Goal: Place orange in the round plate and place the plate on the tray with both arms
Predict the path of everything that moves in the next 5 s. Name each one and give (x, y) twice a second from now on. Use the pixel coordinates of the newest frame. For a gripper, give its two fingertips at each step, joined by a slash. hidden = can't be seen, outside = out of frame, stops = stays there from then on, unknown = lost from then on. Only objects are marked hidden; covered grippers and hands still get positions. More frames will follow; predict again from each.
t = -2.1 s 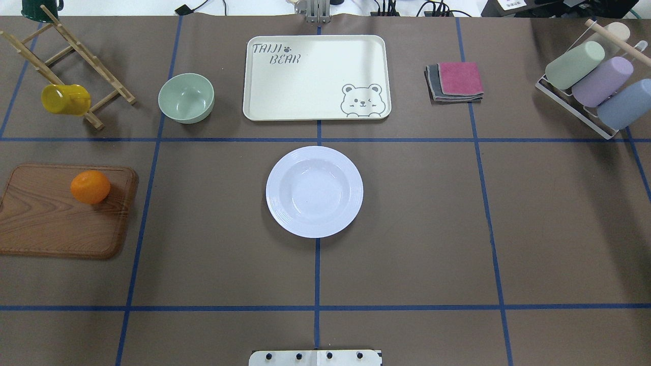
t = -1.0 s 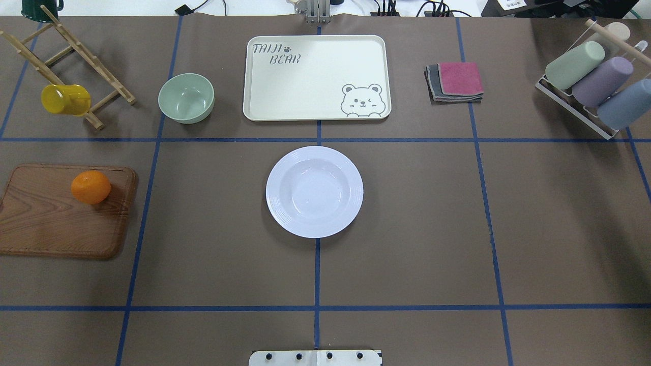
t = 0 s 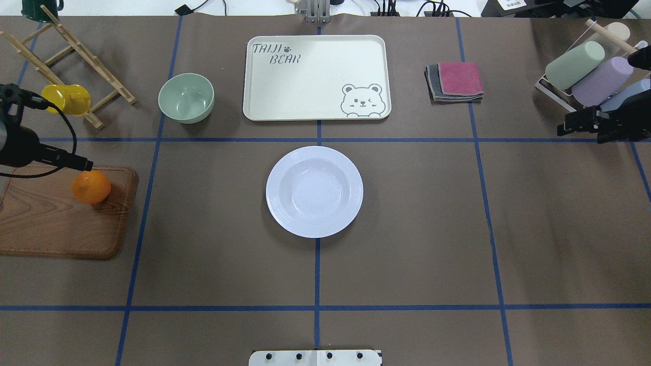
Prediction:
orange: (91, 187) (91, 187) (92, 187) (145, 174) (246, 176) (302, 186) (310, 192) stops
robot's left gripper: (52, 155)/(86, 165) (78, 174)/(111, 184) (86, 181)/(115, 191) (142, 163)/(172, 169) (249, 173)/(281, 173) (297, 186)/(330, 184) (262, 155)/(303, 158) (81, 100)/(123, 115) outside outside outside
robot's right gripper: (560, 132)/(599, 139) (560, 133)/(599, 139) (560, 132)/(598, 139) (547, 128)/(585, 136) (495, 117)/(530, 132) (447, 130)/(478, 149) (407, 152)/(433, 176) (377, 187)/(393, 216) (361, 199)/(373, 227) (352, 203)/(362, 228) (344, 196)/(352, 218)

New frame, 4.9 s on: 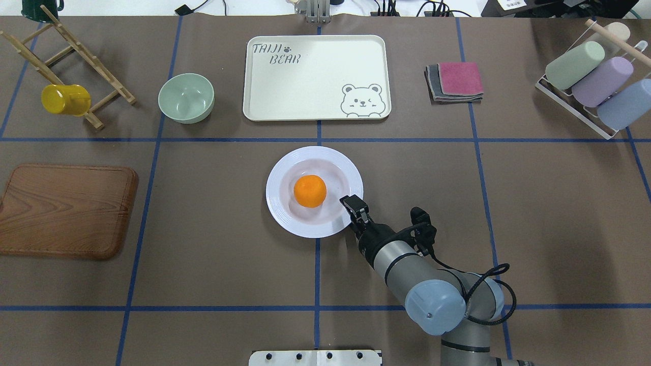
orange: (310, 190) (303, 187) (315, 151) (320, 112) (329, 48) (321, 47) (308, 65) (305, 71) stops
white round plate: (314, 191) (309, 185) (306, 171) (314, 131) (319, 64) (317, 61) (317, 67) stops
robot's right gripper: (346, 199)/(354, 221) (341, 187)/(348, 205) (341, 179)/(342, 182) (357, 130)/(357, 132) (348, 76)/(348, 77) (343, 70)/(347, 84) (365, 81)/(390, 104) (488, 67)/(525, 74) outside outside outside

